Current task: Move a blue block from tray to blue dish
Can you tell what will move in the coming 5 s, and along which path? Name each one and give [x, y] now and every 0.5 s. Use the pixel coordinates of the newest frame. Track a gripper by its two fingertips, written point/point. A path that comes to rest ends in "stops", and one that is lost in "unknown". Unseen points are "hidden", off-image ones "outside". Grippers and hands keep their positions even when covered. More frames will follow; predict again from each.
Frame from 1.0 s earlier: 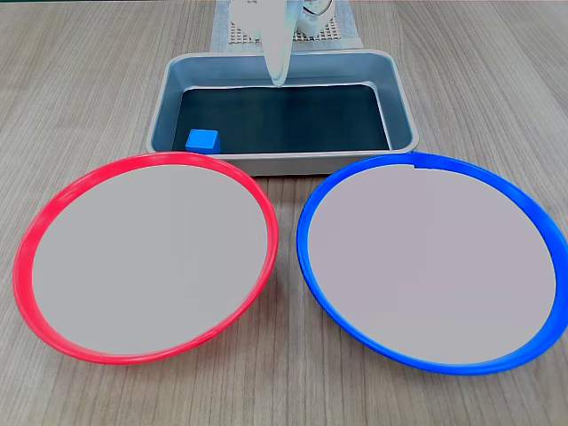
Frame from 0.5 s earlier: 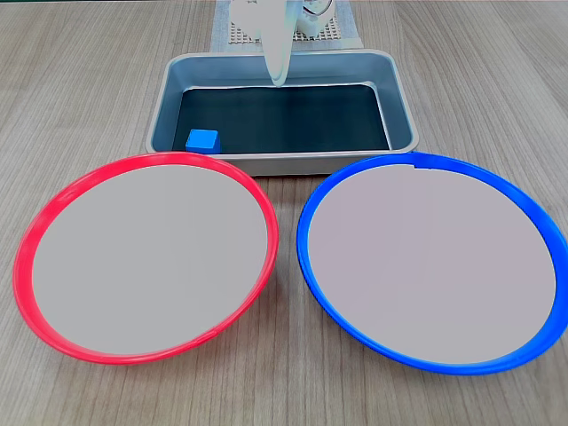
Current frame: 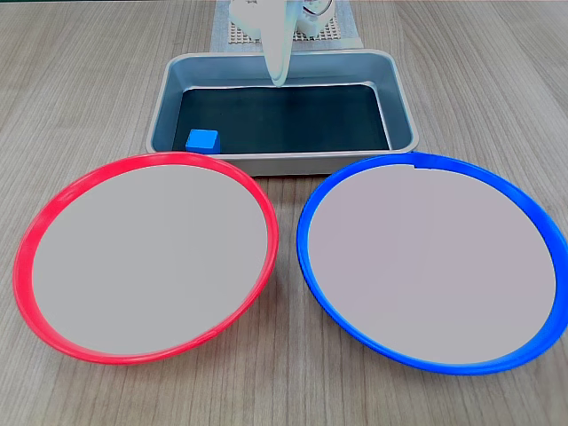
blue block: [203, 144] [203, 144] [203, 144] [203, 144] [203, 144] [203, 144] [302, 52] [405, 162] [390, 259] [402, 270] [429, 100]
white robot gripper: [278, 85]/[280, 82] outside [156, 69]/[183, 75] [172, 112]/[225, 117] [162, 128]/[221, 136] [177, 148]/[226, 154] [280, 64]/[327, 57] [382, 168]/[432, 166] [369, 254]/[413, 256] [382, 266]/[425, 268] [404, 87]/[453, 77]

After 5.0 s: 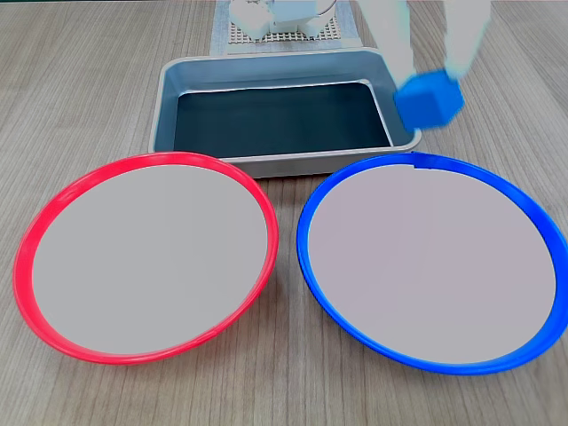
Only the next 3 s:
blue block: [429, 100] [387, 215] [408, 272] stops
white robot gripper: [404, 87]/[453, 77] [367, 200]/[414, 202] [376, 238]/[423, 241] [346, 183]/[376, 184] [315, 129]/[330, 127] [290, 85]/[292, 82] [290, 85]/[292, 82]

